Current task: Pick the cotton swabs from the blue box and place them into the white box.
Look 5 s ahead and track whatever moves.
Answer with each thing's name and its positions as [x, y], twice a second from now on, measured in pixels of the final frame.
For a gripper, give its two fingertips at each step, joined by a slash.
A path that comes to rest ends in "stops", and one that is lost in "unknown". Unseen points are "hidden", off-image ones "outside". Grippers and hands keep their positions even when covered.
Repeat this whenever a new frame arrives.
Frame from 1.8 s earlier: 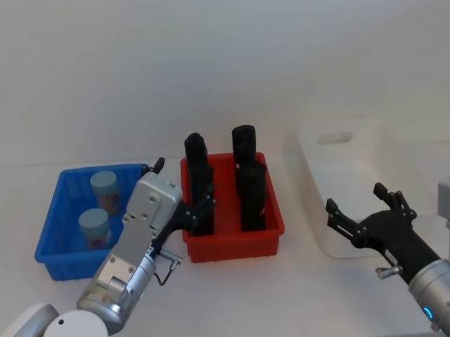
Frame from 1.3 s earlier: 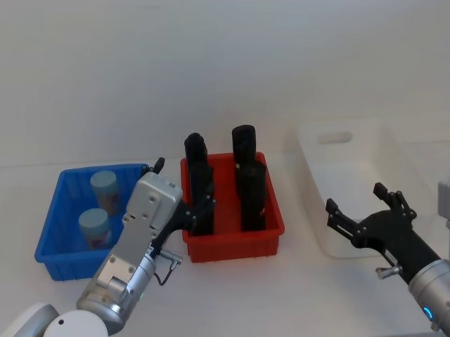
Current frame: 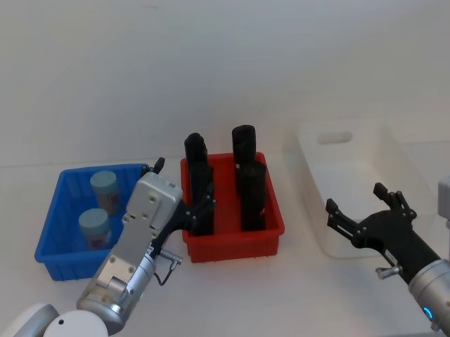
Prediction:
robot's left gripper: [161, 164]/[208, 187] [161, 164]/[208, 187] [152, 163]/[199, 184] [120, 170]/[168, 186] [97, 178]/[144, 190] [90, 187]/[134, 197] [82, 199]/[124, 205] [68, 209]/[109, 212] [68, 214]/[108, 217] [72, 217]/[106, 218] [77, 214]/[103, 215]

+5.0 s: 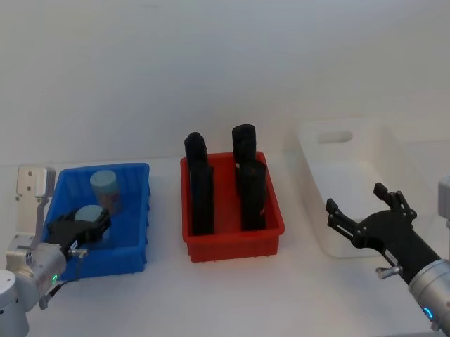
cotton swab jar with light blue lid: [93, 226] [108, 199] [133, 182] [166, 172] [199, 175] [214, 177] [219, 178] stops
robot's left gripper: [77, 214]/[103, 215] [93, 181]/[120, 185] [114, 155]/[142, 163] [151, 148]/[177, 158] [191, 149]/[216, 162] [204, 150]/[228, 164] [208, 150]/[232, 165] stops
robot's right gripper: [329, 204]/[375, 187] [329, 204]/[375, 187] [329, 204]/[375, 187] [329, 204]/[375, 187] [329, 204]/[375, 187] [320, 206]/[365, 187] [284, 217]/[325, 191] [240, 225]/[277, 190] [221, 215]/[256, 180] [212, 209]/[247, 175] [209, 207]/[244, 174]

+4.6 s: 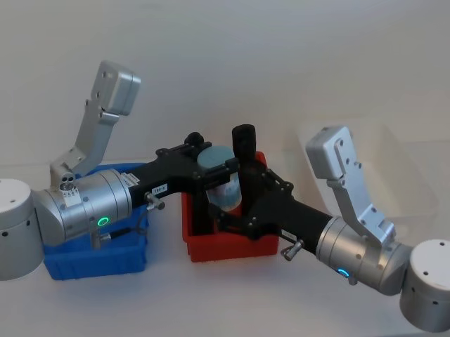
cotton swab jar with light blue lid: [219, 178] [219, 178] [219, 177] [218, 175] [223, 170] [251, 166] [295, 162] [332, 159] [350, 161] [341, 168] hidden
robot's right gripper: [211, 209]/[246, 175] [209, 207]/[243, 174] [211, 199]/[235, 176] [209, 194]/[230, 173] [212, 190]/[234, 170] [239, 186]/[262, 168] [287, 177]/[312, 163] [336, 171]/[362, 160] [338, 175]/[363, 165] [329, 182]/[353, 173] [324, 194]/[358, 180]

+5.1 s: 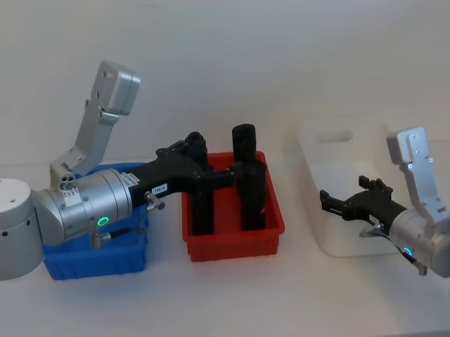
robot's left gripper: [203, 147]/[238, 169] [203, 147]/[238, 169] [203, 147]/[238, 169] [196, 153]/[233, 176] [183, 161]/[224, 183] [172, 168]/[217, 190] [168, 171]/[214, 192] stops
robot's right gripper: [322, 195]/[359, 180] [323, 182]/[361, 167] [329, 164]/[369, 149] [329, 174]/[371, 159] [329, 191]/[373, 175] [329, 203]/[375, 187] [329, 203]/[375, 187] [329, 204]/[375, 187] [323, 202]/[367, 185] [300, 200]/[340, 182] [273, 199]/[308, 178]

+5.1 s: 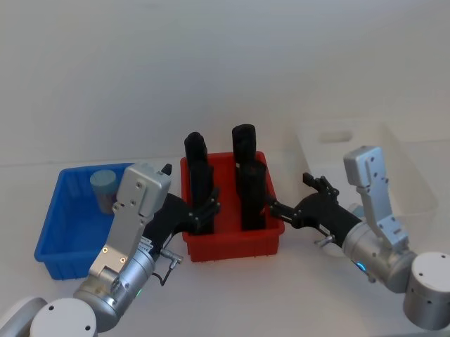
black cylindrical roll: [252, 196] [252, 196] [252, 196] [252, 196] [252, 196] [252, 196] [253, 194] [261, 177] [293, 143] [340, 142] [367, 203]
robot's right gripper: [268, 198]/[303, 177] [256, 197]/[290, 176] [254, 194]/[287, 173] [250, 191]/[283, 170] [241, 193]/[273, 170] [236, 188]/[263, 169] [239, 179]/[255, 168] [249, 158]/[266, 148] [285, 118]/[305, 110] [342, 102]/[365, 96] [361, 121]/[396, 112]

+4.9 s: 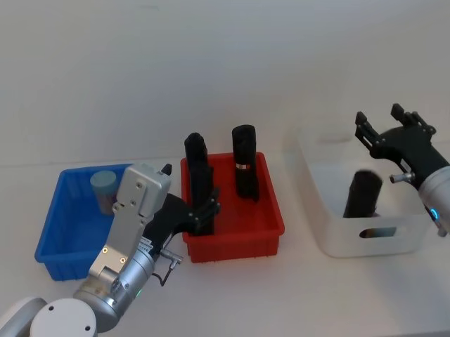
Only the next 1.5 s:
black cylindrical roll: [361, 202] [388, 209] [388, 212] [387, 216]
robot's right gripper: [361, 117]/[392, 110] [362, 129]/[408, 118] [363, 132]/[410, 121] [346, 167]/[392, 154]

